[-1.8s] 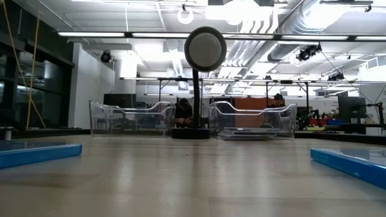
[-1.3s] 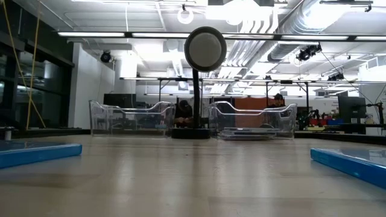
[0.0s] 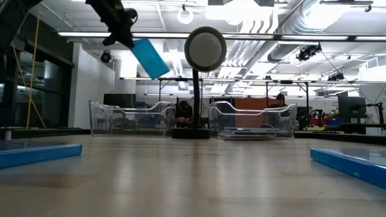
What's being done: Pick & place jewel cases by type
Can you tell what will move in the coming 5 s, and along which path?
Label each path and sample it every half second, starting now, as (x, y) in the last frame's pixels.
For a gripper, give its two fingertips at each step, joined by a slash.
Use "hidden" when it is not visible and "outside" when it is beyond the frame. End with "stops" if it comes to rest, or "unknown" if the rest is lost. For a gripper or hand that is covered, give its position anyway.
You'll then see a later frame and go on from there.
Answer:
translucent blue disc case: (149, 59) (140, 68) (132, 80) (129, 93) (130, 102) (134, 107) (140, 112) (145, 114) (143, 116) (138, 124) (131, 134)
robot's left gripper: (134, 43)/(135, 42) (125, 48)/(126, 47) (114, 59)/(115, 58) (110, 71)/(111, 70) (116, 83)/(117, 81) (122, 84)/(124, 82) (127, 94)/(130, 92) (130, 94)/(138, 85) (124, 99)/(138, 83) (119, 96)/(135, 82) (127, 73)/(138, 55)

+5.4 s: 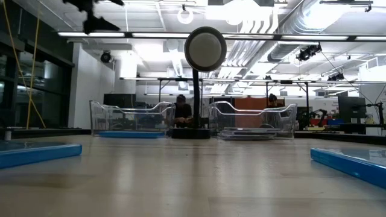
translucent blue disc case: (21, 154) (21, 154) (21, 154) (21, 154) (21, 154) (21, 154) (21, 154) (21, 154) (21, 154) (21, 154) (66, 151)
robot's left gripper: (122, 25)/outside (62, 5)/outside outside outside (151, 5)/outside outside (43, 28)/outside outside outside outside outside
robot's right gripper: outside outside outside outside outside outside/(197, 7) outside/(198, 4) outside outside/(178, 5) outside/(174, 2) outside

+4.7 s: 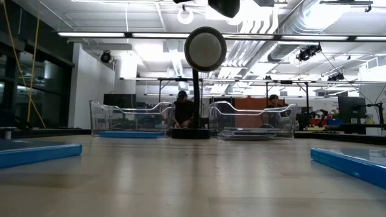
translucent blue disc case: (21, 154) (96, 150) (144, 146) (148, 145) (148, 145) (148, 145) (148, 145) (148, 145) (148, 145) (146, 145) (140, 146)
robot's left gripper: outside (43, 129)/outside (113, 123)/(109, 135) (84, 96)/(85, 104) (37, 96)/(32, 101) (73, 107)/(83, 99) (61, 141)/(92, 123) (84, 144)/(121, 115) (89, 146)/(126, 117) (89, 146)/(125, 118) (85, 148)/(118, 124)
robot's right gripper: outside outside (213, 39)/(222, 48) (212, 58)/(220, 63) (192, 76)/(200, 84) (190, 100)/(199, 108) (191, 101)/(199, 108) (185, 119)/(194, 128) (190, 129)/(199, 136) (188, 137)/(197, 143) (185, 146)/(197, 153)

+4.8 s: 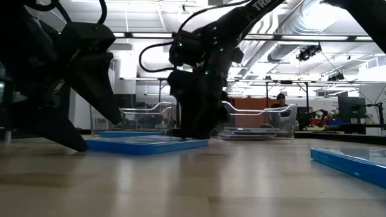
translucent blue disc case: (144, 145) (135, 147) (123, 150) (112, 152) (108, 149) (108, 138) (110, 128) (113, 122) (116, 115) (130, 119) (128, 121)
robot's left gripper: (88, 147)/(122, 120) (74, 153)/(100, 136) (66, 156)/(80, 147) (69, 154)/(77, 144) (71, 150)/(77, 136) (68, 151)/(75, 138) (72, 149)/(82, 134) (75, 146)/(88, 128) (82, 142)/(96, 118) (83, 142)/(99, 122) (83, 142)/(96, 126)
robot's right gripper: (186, 144)/(196, 150) (192, 155)/(210, 162) (175, 156)/(205, 168) (144, 140)/(182, 161) (121, 120)/(159, 148) (122, 90)/(157, 120) (126, 87)/(160, 115) (131, 60)/(161, 89) (141, 71)/(171, 95) (152, 81)/(180, 102) (167, 95)/(168, 96)

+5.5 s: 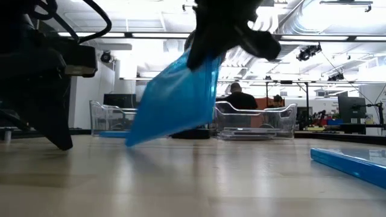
translucent blue disc case: (174, 100) (187, 41) (196, 0) hidden hidden hidden hidden hidden hidden hidden hidden
robot's left gripper: (61, 147)/(64, 148) (72, 143)/(77, 143) (128, 73)/(132, 52) outside outside outside outside outside outside outside outside
robot's right gripper: (189, 71)/(189, 71) (202, 18)/(202, 18) outside outside outside outside outside outside outside outside outside

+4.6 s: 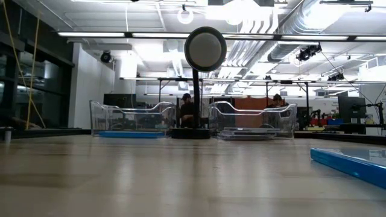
translucent blue disc case: hidden hidden hidden hidden hidden hidden hidden (150, 22) (145, 41) (137, 58) (133, 75)
robot's left gripper: outside outside outside outside outside outside outside (134, 7)/(134, 7) (126, 24)/(127, 23) (121, 45)/(121, 44) (119, 63)/(119, 62)

